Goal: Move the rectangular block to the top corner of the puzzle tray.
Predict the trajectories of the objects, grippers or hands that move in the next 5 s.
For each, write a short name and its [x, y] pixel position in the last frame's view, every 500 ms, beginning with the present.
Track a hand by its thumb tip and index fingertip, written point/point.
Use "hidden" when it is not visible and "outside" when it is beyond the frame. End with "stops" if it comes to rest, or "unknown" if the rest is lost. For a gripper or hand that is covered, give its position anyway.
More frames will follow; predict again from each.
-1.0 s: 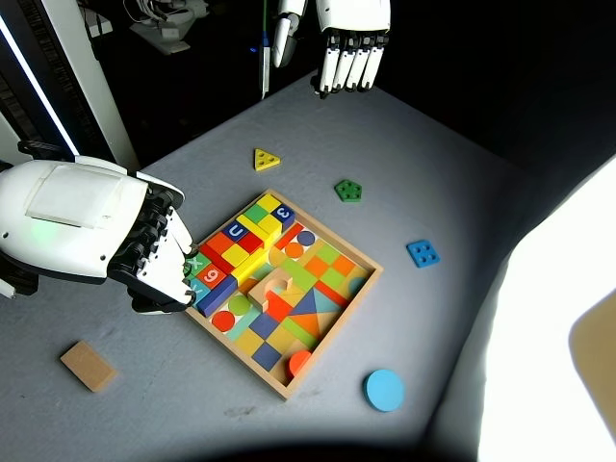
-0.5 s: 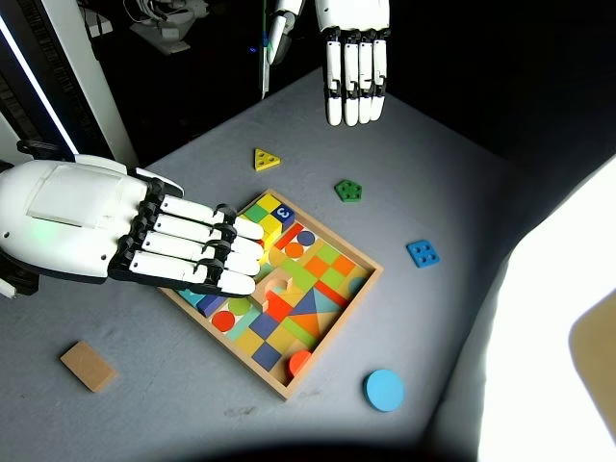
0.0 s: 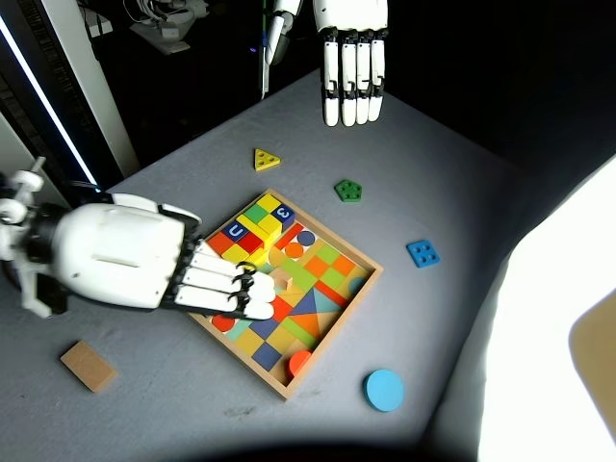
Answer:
left robot hand: [200, 223]/[258, 273] [243, 220]/[298, 258] [249, 228]/[300, 266] [253, 233]/[301, 270] [255, 236]/[300, 273] [251, 240]/[301, 288] [253, 262]/[304, 320] [257, 275]/[307, 336] [261, 280]/[310, 342] [265, 285]/[314, 347] [264, 288]/[313, 351]

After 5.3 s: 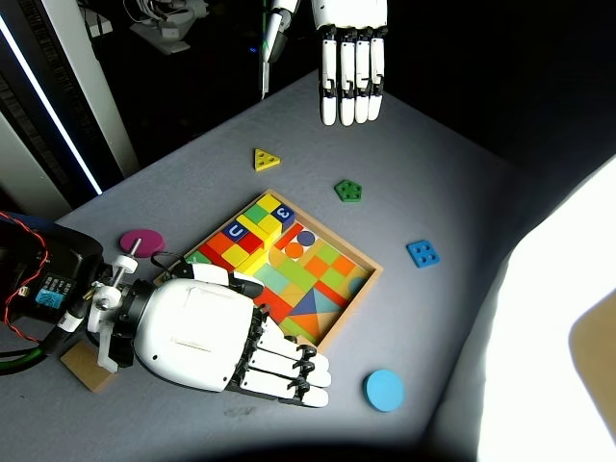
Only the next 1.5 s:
left robot hand: [263, 290]/[312, 353] [271, 295]/[328, 369] [246, 272]/[310, 360] [209, 246]/[241, 312]
right robot hand: [267, 62]/[328, 125] [267, 63]/[329, 125] [272, 64]/[335, 126] [279, 66]/[323, 111]

